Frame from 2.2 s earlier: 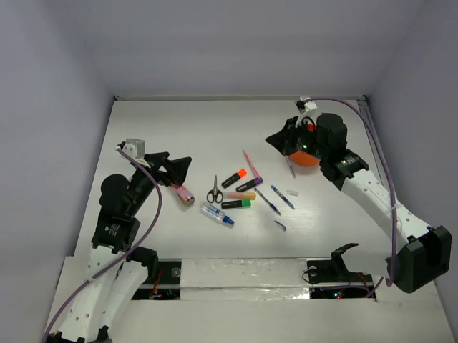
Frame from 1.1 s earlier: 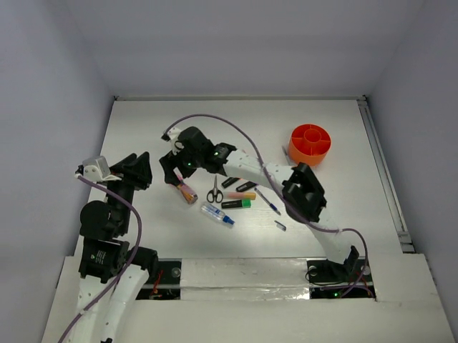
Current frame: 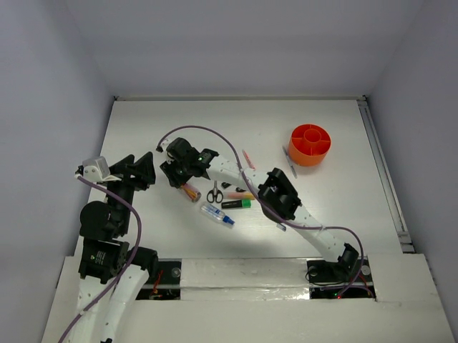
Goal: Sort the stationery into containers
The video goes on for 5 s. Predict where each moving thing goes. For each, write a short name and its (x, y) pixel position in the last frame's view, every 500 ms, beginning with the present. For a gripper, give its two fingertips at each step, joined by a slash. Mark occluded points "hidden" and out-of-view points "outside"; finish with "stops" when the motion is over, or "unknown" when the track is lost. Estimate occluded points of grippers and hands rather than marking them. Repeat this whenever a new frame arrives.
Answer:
pink-capped tube of pencils: (186, 189) (181, 184) (253, 112) (306, 113) (317, 124) (316, 129) (314, 133) hidden (312, 141) stops
robot's left gripper: (133, 153)/(150, 151) (134, 153)/(151, 151) (143, 152)/(160, 152) (149, 152)/(165, 152) (149, 152)/(165, 152) (150, 152)/(166, 152) (161, 151)/(175, 151) (170, 151)/(172, 151) (170, 152)/(174, 153) stops
robot's right gripper: (172, 184)/(178, 178) (170, 170)/(178, 164) (271, 88)/(281, 89) (313, 99)/(323, 102) (322, 109)/(333, 112) (320, 115)/(331, 119) (310, 124)/(326, 128) (289, 147)/(289, 147) (287, 174)/(294, 174) (288, 169)/(296, 169) (290, 171)/(297, 171)

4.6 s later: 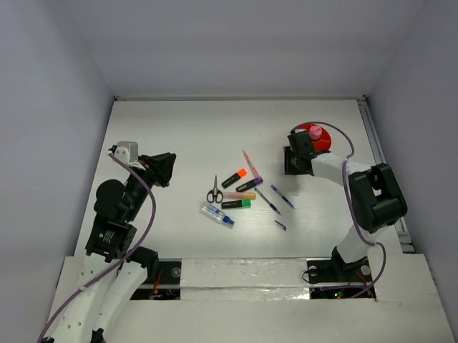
light blue pen: (289, 162) (289, 162) (281, 158) (256, 154) (230, 155) (222, 156) (224, 155) (223, 158) (224, 159) (228, 168) (232, 174)
robot's left gripper: (171, 153)/(175, 153) (172, 153)/(176, 154) (172, 153)/(176, 154) (176, 153)/(182, 154) (191, 155)/(198, 157) (205, 162)/(212, 163) (210, 161)/(217, 163) (224, 162)/(230, 164) (228, 163)/(230, 163) (227, 168)/(228, 169) (235, 177)/(237, 178)
robot's right gripper: (289, 170)/(297, 170) (290, 171)/(295, 171) (289, 171)/(289, 171) (257, 166)/(258, 166) (238, 172)/(238, 171) (230, 172)/(231, 172) (232, 172)/(232, 172) (231, 175)/(231, 174) (229, 178)/(230, 177) (236, 179)/(243, 168) (227, 161)/(237, 151)

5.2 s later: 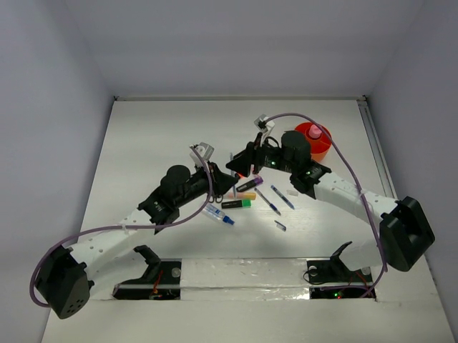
light blue pen: (233, 175) (235, 170) (273, 139) (334, 130) hidden hidden hidden (319, 132) stops
robot's left gripper: (235, 178)/(237, 179) (229, 173)/(242, 180) (226, 172)/(240, 180) (237, 189)/(248, 196) (239, 191)/(249, 198) (240, 192)/(250, 199) (243, 197)/(253, 204) (257, 185)/(259, 187) (278, 181)/(283, 191) (276, 186)/(280, 198) (281, 186)/(284, 198)
robot's right gripper: (226, 164)/(232, 158) (228, 158)/(229, 158) (275, 124)/(275, 124) (352, 116)/(352, 116) (345, 111)/(346, 111) (342, 109)/(343, 110) (333, 111)/(344, 115) (328, 126)/(328, 126) (323, 135)/(323, 135) (314, 145)/(315, 145) (310, 148)/(310, 148)

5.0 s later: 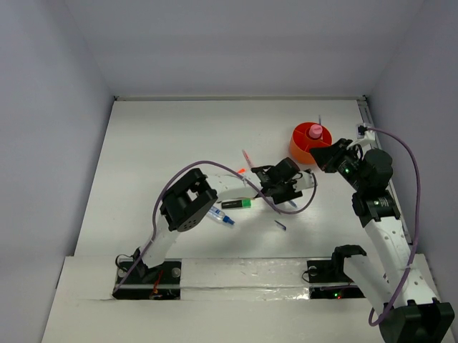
dark blue pen: (285, 197) (288, 197) (288, 202) (286, 209) (276, 202) (263, 184) (241, 167) (238, 171) stops
robot's left gripper: (281, 186)/(284, 198) (282, 192)/(284, 198) (284, 199)/(285, 202) (280, 210)/(280, 213) (280, 201)/(281, 203) (256, 189)/(258, 190) (237, 175)/(239, 176) (234, 179)/(236, 180) stops
robot's right gripper: (310, 148)/(310, 148) (311, 149)/(311, 149) (311, 148)/(312, 148) (313, 149)/(313, 149) (314, 149)/(314, 149) (306, 160)/(306, 160) (290, 183)/(302, 185) (288, 191)/(297, 194) (286, 187)/(295, 191) stops

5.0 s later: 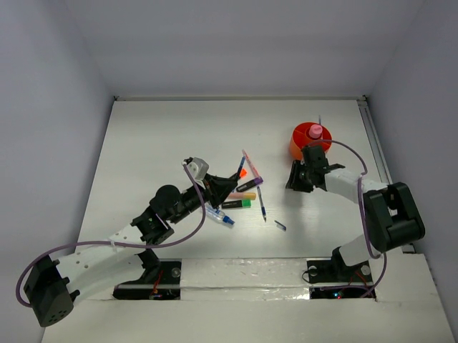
dark blue pen: (239, 173) (237, 174) (237, 174) (237, 175) (238, 176) (231, 172) (232, 172) (230, 171) stops
clear pen cap: (289, 189) (285, 186) (278, 172) (273, 156) (267, 140) (235, 144) (233, 145) (233, 145) (232, 146) stops
robot's left gripper: (235, 180)/(237, 182) (233, 181)/(235, 183) (232, 181)/(234, 182) (231, 180)/(233, 182) (233, 183)/(235, 184) (228, 178)/(230, 179) (229, 178)/(231, 179) (227, 177)/(229, 178) stops
robot's right gripper: (286, 187)/(293, 188) (281, 184)/(286, 185) (281, 186)/(287, 186) (284, 185)/(286, 185) (269, 139)/(270, 139) (236, 134)/(237, 134) (234, 135)/(235, 135) (234, 135)/(235, 134) (234, 134)/(236, 134) (232, 136)/(234, 136) (231, 138)/(232, 138)

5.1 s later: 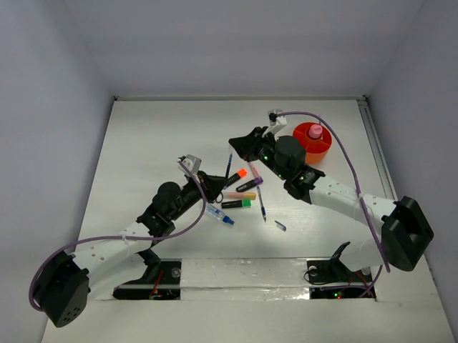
dark blue pen: (228, 171) (226, 170) (224, 170) (224, 171) (222, 174) (218, 177) (218, 181) (218, 182) (220, 179) (221, 175) (223, 171)
clear pen cap: (230, 149) (229, 150) (227, 151) (226, 152) (224, 155) (221, 159) (219, 164) (221, 166) (222, 162) (225, 155) (228, 150)
robot's left gripper: (225, 177)/(227, 178) (223, 176)/(225, 177) (221, 176)/(223, 177) (220, 177)/(222, 178) (220, 179)/(222, 180) (216, 183)/(218, 183) (215, 186)/(217, 187) (214, 186)/(216, 187) (215, 190)/(217, 191) (217, 180)/(219, 181) (219, 176)/(221, 178)
robot's right gripper: (231, 138)/(232, 138) (229, 141)/(231, 141) (227, 143)/(228, 143) (225, 145)/(227, 145) (224, 149)/(226, 149) (220, 154)/(222, 154) (217, 160)/(219, 160) (221, 160)/(223, 160) (216, 167)/(218, 166) (217, 176)/(223, 175) (218, 174)/(229, 172)

